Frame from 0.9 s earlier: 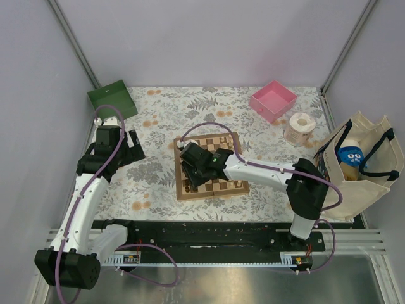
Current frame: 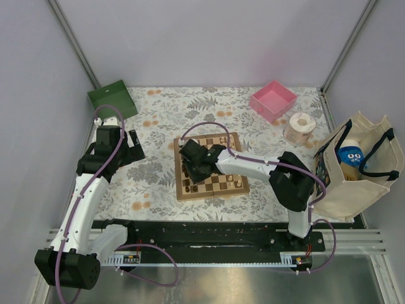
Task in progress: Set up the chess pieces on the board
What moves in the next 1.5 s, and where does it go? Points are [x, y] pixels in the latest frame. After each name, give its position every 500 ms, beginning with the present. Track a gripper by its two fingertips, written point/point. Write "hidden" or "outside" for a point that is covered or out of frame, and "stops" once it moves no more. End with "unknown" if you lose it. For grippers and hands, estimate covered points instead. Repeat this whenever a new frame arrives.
robot's right gripper: [194, 181]/[197, 179] [193, 180]/[196, 178] [192, 176]/[199, 172] [228, 147]/[247, 145]

